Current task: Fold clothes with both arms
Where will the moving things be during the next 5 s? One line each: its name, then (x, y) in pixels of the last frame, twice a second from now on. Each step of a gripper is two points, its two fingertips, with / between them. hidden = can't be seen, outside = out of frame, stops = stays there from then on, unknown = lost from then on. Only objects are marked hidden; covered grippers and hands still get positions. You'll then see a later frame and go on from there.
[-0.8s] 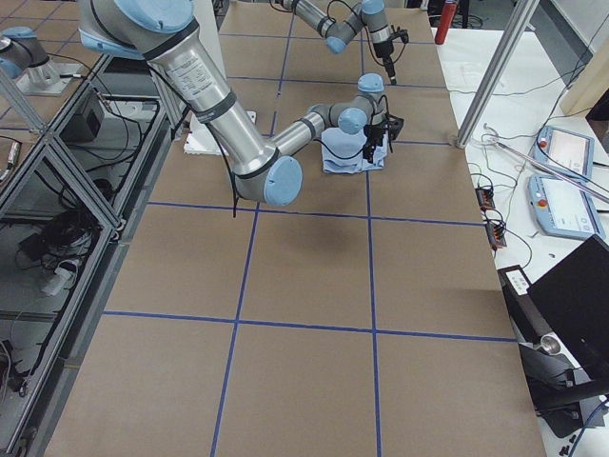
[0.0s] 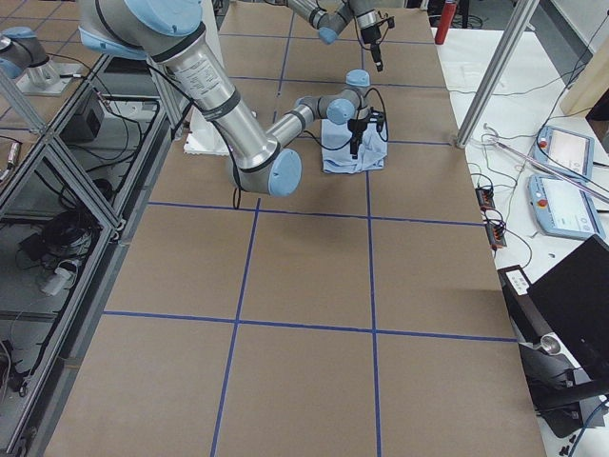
robot's left gripper: (381, 69)/(380, 72) (379, 68)/(378, 71) (378, 68)/(377, 71) (378, 67)/(377, 71) (377, 64)/(375, 66) (374, 63)/(373, 65) (373, 60)/(371, 61) (372, 60)/(371, 62) (368, 60)/(367, 61) (384, 30)/(380, 37) outside
robot's right gripper: (359, 145)/(355, 159) (356, 152)/(353, 165) (361, 155)/(359, 168) (366, 150)/(365, 162) (368, 149)/(366, 162) (369, 153)/(368, 165) (377, 159)/(376, 171) (382, 167)/(381, 180) (393, 161)/(393, 174) (404, 176)/(407, 194) (393, 213)/(397, 238)

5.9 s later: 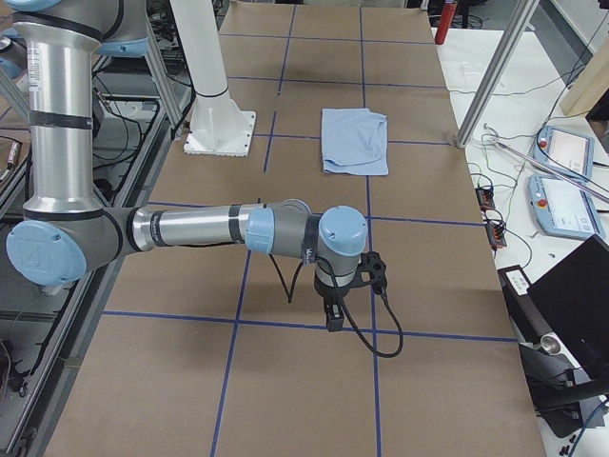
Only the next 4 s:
robot's right gripper: (324, 290)/(330, 325) (304, 310)/(304, 346) (309, 318)/(307, 354) (330, 297)/(329, 332) (331, 285)/(332, 319) stops

